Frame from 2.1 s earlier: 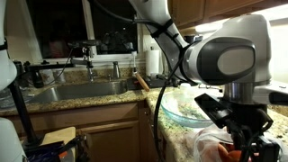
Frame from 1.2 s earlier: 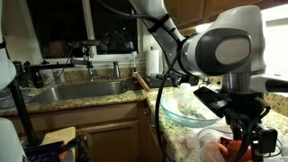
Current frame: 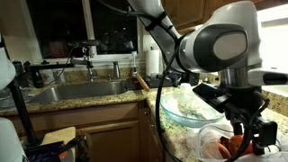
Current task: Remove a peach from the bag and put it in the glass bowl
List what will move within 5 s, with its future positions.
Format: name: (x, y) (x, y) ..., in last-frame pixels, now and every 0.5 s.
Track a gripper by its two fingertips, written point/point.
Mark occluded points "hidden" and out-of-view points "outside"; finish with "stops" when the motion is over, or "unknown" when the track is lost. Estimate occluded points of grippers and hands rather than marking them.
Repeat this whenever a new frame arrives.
red peach: (241, 145) (240, 142) (240, 140) (234, 143) (234, 143) (234, 143) (234, 143) (233, 143) (236, 146) stops
gripper: (258, 153)/(239, 137) (257, 148)/(238, 133) (256, 145)/(238, 131) (261, 146)/(235, 127) (261, 145)/(235, 126) (257, 148)/(232, 129) (255, 150)/(231, 130) (253, 151)/(229, 131) (248, 151)/(228, 133) (247, 151)/(229, 135) (245, 151)/(231, 137)

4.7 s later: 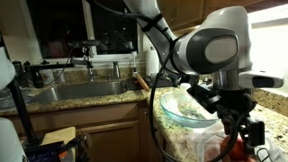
red peach: (236, 148) (237, 148) (238, 149) (239, 149) (240, 148) (240, 146) (238, 141) (236, 132) (232, 123) (228, 115) (227, 112)
white mesh produce bag: (236, 149) (236, 149) (237, 149) (237, 149) (237, 149) (237, 149) (236, 148) (235, 146) (233, 144) (231, 141) (230, 141)
gripper: (248, 152)/(229, 134) (245, 151)/(232, 138) (246, 150)/(232, 137) (246, 149)/(232, 137) (247, 147)/(233, 135) (247, 146)/(233, 134) (244, 139)/(230, 128) (244, 132)/(229, 122) (240, 123)/(226, 114) (234, 114)/(220, 107) (232, 111)/(219, 104)

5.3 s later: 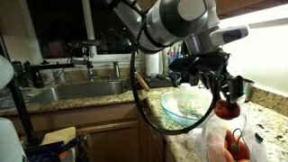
red peach: (227, 109) (223, 101) (216, 97) (209, 96) (204, 96) (201, 99) (201, 99) (200, 100) (200, 100) (200, 101) (201, 103)
gripper: (233, 108)/(219, 102) (229, 99)/(216, 94) (222, 95)/(210, 91) (213, 93)/(203, 89) (208, 96)/(198, 91) (206, 98)/(196, 93) (206, 98)/(195, 93) (205, 99)/(195, 95) (206, 100)/(196, 95) (205, 100)/(196, 96) (206, 102)/(196, 98)

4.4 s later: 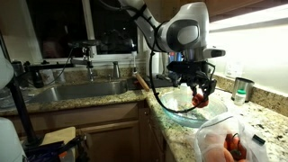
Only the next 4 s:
red peach: (200, 101) (200, 103) (201, 105) (200, 108) (200, 110) (195, 113) (186, 110) (194, 113) (191, 112)
gripper: (206, 100)/(196, 95) (206, 102)/(196, 97) (206, 105)/(196, 100) (206, 108)/(196, 103) (206, 110)/(196, 105) (206, 111)/(195, 105) (210, 110)/(194, 102) stops

